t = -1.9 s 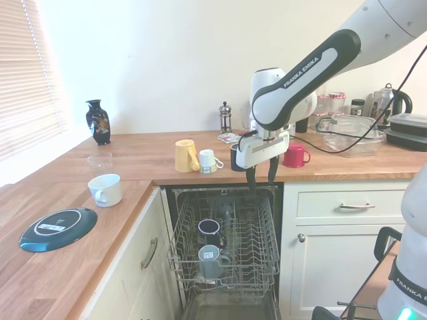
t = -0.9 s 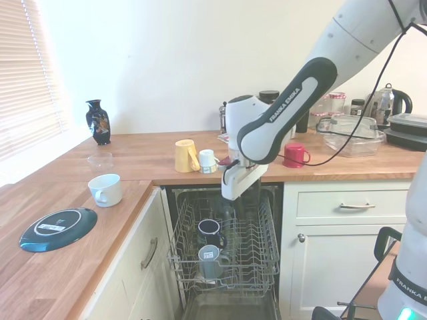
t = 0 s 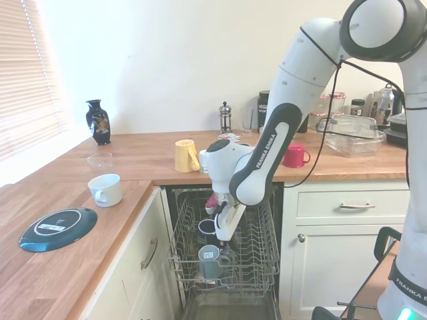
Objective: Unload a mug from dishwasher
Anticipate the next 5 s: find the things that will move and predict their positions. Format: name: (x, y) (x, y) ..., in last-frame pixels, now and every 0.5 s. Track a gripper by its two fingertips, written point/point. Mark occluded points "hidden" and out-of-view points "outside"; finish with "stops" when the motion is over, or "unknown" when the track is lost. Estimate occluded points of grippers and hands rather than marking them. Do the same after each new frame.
gray-blue mug: (212, 262) (212, 262) (212, 262) (212, 262) (212, 262) (212, 262) (212, 262) (211, 261) (210, 261) (211, 259) (209, 253)
gripper: (258, 231)/(250, 248) (255, 240)/(248, 258) (248, 246)/(241, 265) (246, 247)/(240, 265) (240, 247)/(234, 265) (236, 248)/(230, 266) (234, 251)/(228, 268) (238, 254)/(234, 265) (238, 259)/(237, 263) (239, 259)/(238, 260) (237, 254)/(236, 255)

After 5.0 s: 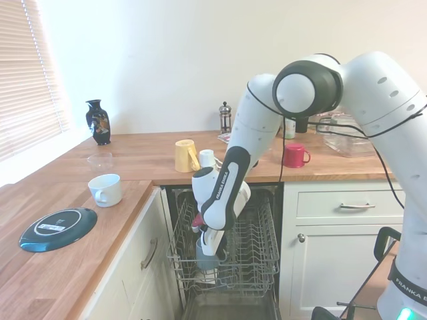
gray-blue mug: (209, 253) (209, 232) (209, 211) (214, 190) (222, 172) (227, 162) (235, 164) (244, 163) (255, 160) (265, 157) (266, 157)
gripper: (237, 254)/(236, 255) (236, 241)/(235, 243) (237, 215)/(236, 216) (242, 196)/(241, 197) (251, 180)/(250, 181) (254, 168)/(253, 169) (261, 169)/(260, 170) (272, 172)/(271, 172) (283, 169)/(282, 170) (292, 165)/(291, 166) (299, 166)/(298, 167)

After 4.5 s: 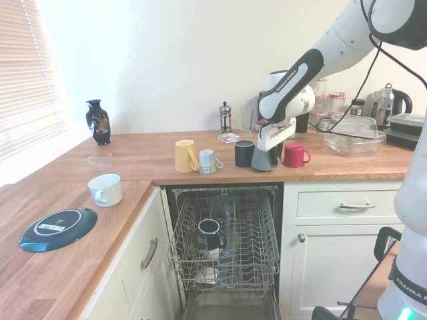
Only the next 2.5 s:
gripper: (292, 165)/(291, 166) (299, 166)/(298, 167) (300, 166)/(299, 167) (299, 162)/(298, 162) (300, 155)/(289, 161) (309, 148)/(297, 154)

